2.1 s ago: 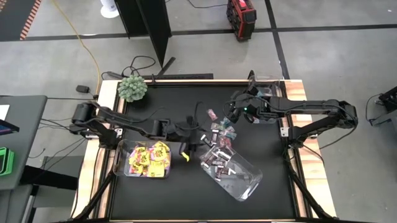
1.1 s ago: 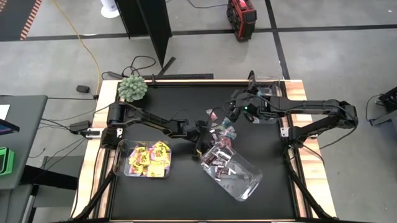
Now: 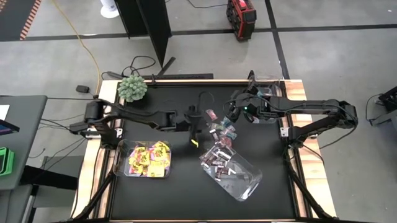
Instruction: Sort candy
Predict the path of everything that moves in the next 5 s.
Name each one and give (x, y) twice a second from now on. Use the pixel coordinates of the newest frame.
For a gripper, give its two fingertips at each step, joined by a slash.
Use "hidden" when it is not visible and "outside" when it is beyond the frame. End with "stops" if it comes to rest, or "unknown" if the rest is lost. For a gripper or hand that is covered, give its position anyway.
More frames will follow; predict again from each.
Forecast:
brown wrapped chocolate: (213, 127) (207, 155) (206, 151) (208, 151) (214, 153) (220, 155) stops
pink wrapped candy: (212, 115) (212, 115) (212, 115) (212, 115) (212, 115) (212, 115) (212, 115) (212, 115) (212, 115) (212, 116) (230, 111)
robot's left gripper: (208, 125)/(208, 125) (211, 162)/(210, 163) (202, 176)/(201, 176) (215, 159)/(214, 160) (216, 158)/(210, 167) (222, 154)/(216, 166) (206, 121)/(206, 133) (186, 106)/(189, 119) (167, 101)/(171, 114) stops
robot's right gripper: (227, 103)/(234, 94) (227, 103)/(234, 93) (226, 104)/(233, 94) (226, 104)/(233, 95) (226, 104)/(233, 94) (226, 104)/(233, 94) (225, 106)/(232, 97) (211, 111)/(217, 103) (209, 118)/(214, 110) (211, 118)/(214, 115) (213, 109)/(213, 109)

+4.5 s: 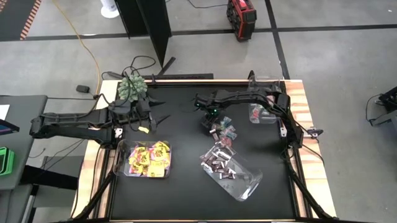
pink wrapped candy: (212, 116) (230, 111) (248, 107) (255, 105) (255, 105) hidden hidden hidden hidden hidden (255, 109)
robot's left gripper: (166, 102)/(170, 114) (167, 103)/(171, 115) (178, 111)/(181, 123) (179, 112)/(182, 123) (179, 112)/(182, 123) (184, 114)/(186, 126) stops
robot's right gripper: (211, 118)/(214, 115) (213, 109)/(213, 109) (249, 95)/(249, 95) (261, 100)/(269, 97) (263, 101)/(272, 98) (236, 110)/(242, 104) (226, 125)/(231, 119) (221, 128)/(226, 122) (222, 122)/(222, 122) (232, 102)/(232, 102) (264, 99)/(266, 98)

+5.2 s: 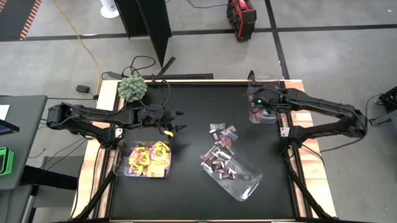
green wrapped candy: (217, 126) (217, 126) (217, 126) (217, 126) (217, 126) (217, 125) (235, 110) (255, 99) hidden hidden (261, 101)
robot's left gripper: (184, 114)/(187, 126) (187, 129)/(186, 141) (198, 141)/(194, 153) (199, 139)/(195, 151) (198, 138)/(194, 150) (198, 137)/(195, 149) (198, 134)/(195, 146) (198, 131)/(196, 143) (197, 139)/(193, 150) stops
robot's right gripper: (261, 100)/(267, 98) (232, 106)/(238, 99) (230, 125)/(233, 117) (226, 125)/(228, 118) (219, 130)/(219, 122) (216, 122)/(216, 122) (230, 99)/(230, 99) (262, 86)/(266, 84) (251, 95)/(260, 87) (234, 127)/(235, 116) (231, 135)/(231, 125)

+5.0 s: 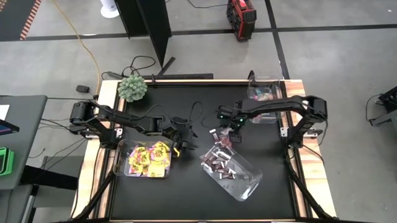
blue wrapped candy: (231, 135) (231, 135) (231, 132) (252, 117) (261, 112) (263, 112) stops
pink wrapped candy: (228, 131) (228, 131) (228, 131) (228, 131) (228, 131) (228, 131) (228, 131) (228, 131) (228, 131) (227, 131) (238, 122)
robot's right gripper: (231, 135)/(231, 125) (229, 138)/(229, 131) (229, 133)/(229, 132) (242, 107)/(242, 107) (265, 93)/(268, 91) (252, 101)/(259, 93) (234, 128)/(235, 120) (231, 133)/(231, 125) (229, 134)/(228, 128) (229, 132)/(229, 131) (233, 119)/(233, 119)

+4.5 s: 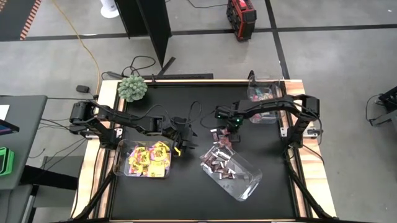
clear plastic container of chocolates: (231, 172) (231, 172) (231, 172) (231, 171) (231, 171) (231, 170) (233, 170) (243, 169) (248, 170) (252, 170) (256, 171)
brown wrapped chocolate: (221, 155) (221, 155) (221, 155) (221, 155) (222, 155) (222, 155) (223, 155) (231, 158) (235, 158) (239, 157) (243, 157)
pink wrapped candy: (227, 131) (238, 122) (248, 112) (257, 104) stops
robot's left gripper: (197, 137)/(195, 149) (197, 137)/(195, 149) (198, 137)/(195, 149) (198, 137)/(195, 149) (198, 137)/(195, 149) (198, 137)/(195, 149) (198, 137)/(195, 149) (198, 137)/(195, 149) (198, 137)/(195, 149) (198, 137)/(195, 149) (204, 143)/(201, 155)
robot's right gripper: (229, 132)/(229, 131) (233, 119)/(233, 119) (265, 99)/(265, 99) (268, 98)/(270, 97) (247, 106)/(253, 99) (229, 144)/(230, 134) (222, 145)/(223, 137) (226, 143)/(226, 142) (243, 144)/(243, 144) (240, 145)/(242, 139) (230, 141)/(232, 130)

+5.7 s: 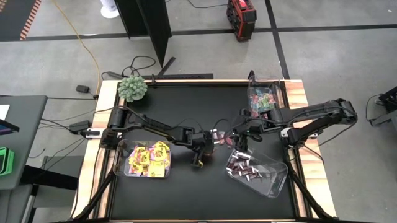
red wrapped candy: (207, 154) (221, 139) (233, 107) (246, 102) (257, 97) (257, 98) (256, 98) (256, 98) (256, 98) (256, 98) hidden
robot's left gripper: (209, 149)/(207, 156) (214, 142)/(214, 143) (232, 111)/(232, 112) (243, 100)/(243, 101) (256, 99)/(256, 100) (254, 98)/(255, 103) (246, 91)/(249, 102) (246, 89)/(246, 90) (239, 80)/(239, 80) (194, 92)/(194, 92) (179, 103)/(179, 103)
robot's right gripper: (229, 138)/(231, 128) (228, 134)/(230, 124) (238, 115)/(244, 105) (238, 113)/(244, 103) (236, 113)/(242, 102) (236, 113)/(242, 103) (237, 117)/(242, 106) (243, 115)/(248, 104) (244, 114)/(249, 103) (232, 121)/(235, 110) (219, 129)/(221, 120)

